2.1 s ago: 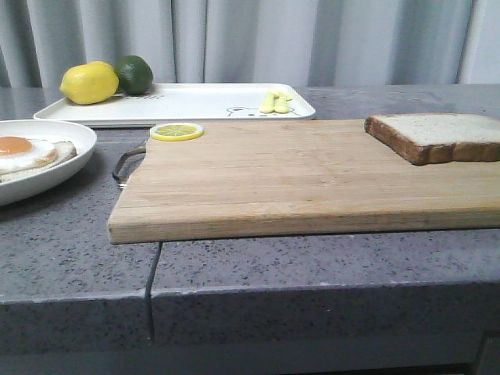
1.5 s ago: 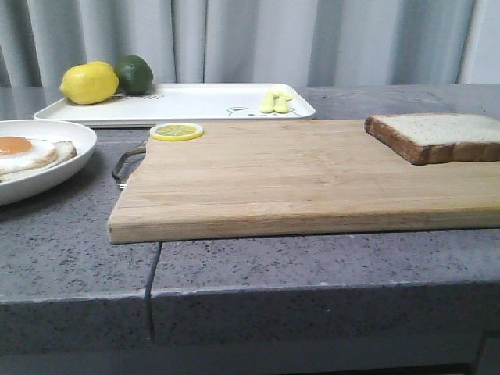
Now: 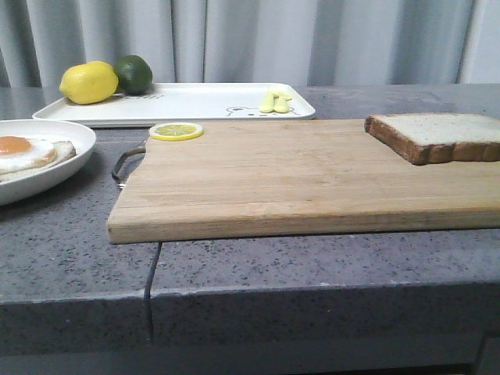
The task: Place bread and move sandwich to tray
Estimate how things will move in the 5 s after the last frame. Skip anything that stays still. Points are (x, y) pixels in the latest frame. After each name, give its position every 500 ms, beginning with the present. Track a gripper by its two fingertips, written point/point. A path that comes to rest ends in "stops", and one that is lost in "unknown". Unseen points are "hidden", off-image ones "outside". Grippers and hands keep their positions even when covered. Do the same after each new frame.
bread slice with brown crust: (440, 138) (440, 138) (440, 138) (435, 138) (429, 137) (312, 101) (168, 56) (27, 80) (2, 108) (4, 126) (4, 126)
robot's right gripper: outside outside outside outside (498, 130)/outside (473, 77)/(480, 85) (260, 2)/(266, 13) (88, 63)/(96, 73) (40, 97)/(49, 107) (63, 97)/(87, 121) outside

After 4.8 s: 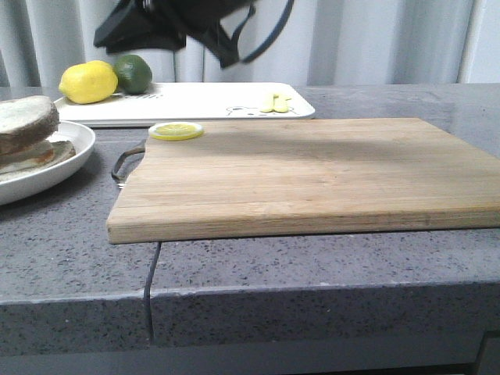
bread slice with brown crust: (4, 126) (4, 126) (4, 126) (11, 126) (61, 85) (139, 17) (177, 60) (177, 81) (181, 84) stops
round white plate: (8, 160) (8, 160) (8, 160) (15, 161) (60, 111) (131, 28) (170, 72) (169, 91) (172, 98) stops
robot's left gripper: outside outside outside outside outside (37, 26)/(38, 25) (110, 66)/(111, 65) (113, 93)/(114, 92) (110, 92)/(120, 83) outside outside
robot's right gripper: (95, 45)/(106, 54) outside outside outside outside outside outside outside outside outside outside

